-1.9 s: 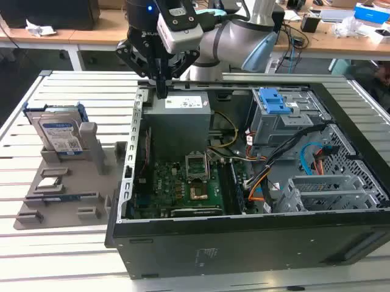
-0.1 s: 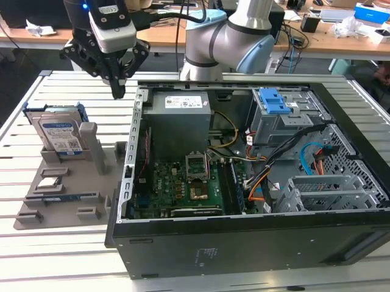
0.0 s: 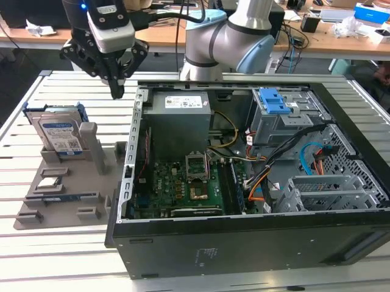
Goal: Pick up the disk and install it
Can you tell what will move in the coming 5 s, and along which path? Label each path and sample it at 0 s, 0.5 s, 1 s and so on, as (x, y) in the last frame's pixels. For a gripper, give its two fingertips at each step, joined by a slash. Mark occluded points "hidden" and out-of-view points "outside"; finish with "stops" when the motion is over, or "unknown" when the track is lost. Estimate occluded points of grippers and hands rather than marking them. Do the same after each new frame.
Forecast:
black two-finger robot gripper: (115, 99)/(119, 98) (107, 99)/(111, 98) (100, 99)/(104, 98) (94, 99)/(98, 98) (84, 99)/(88, 98) (74, 99)/(79, 98) (65, 99)/(69, 98) (56, 99)/(61, 98) (49, 99)/(54, 98) (43, 99)/(48, 98) (36, 99)/(41, 98)

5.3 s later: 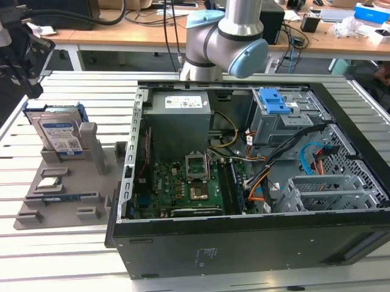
black two-finger robot gripper: (32, 99)/(37, 97) (27, 98)/(31, 97) (21, 98)/(25, 97) (15, 97)/(19, 96) (10, 97)/(15, 96) (8, 97)/(11, 96) (5, 97)/(8, 96) (2, 97)/(5, 96) stops

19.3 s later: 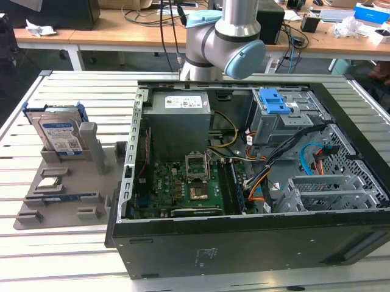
black two-finger robot gripper: (2, 95)/(16, 78) (5, 95)/(19, 79) (8, 96)/(22, 79) (11, 96)/(24, 80) (14, 97)/(27, 80) (17, 98)/(29, 81) (19, 99)/(31, 83) (21, 100)/(33, 84) (23, 102)/(34, 86) (24, 104)/(36, 87) (26, 105)/(37, 89)

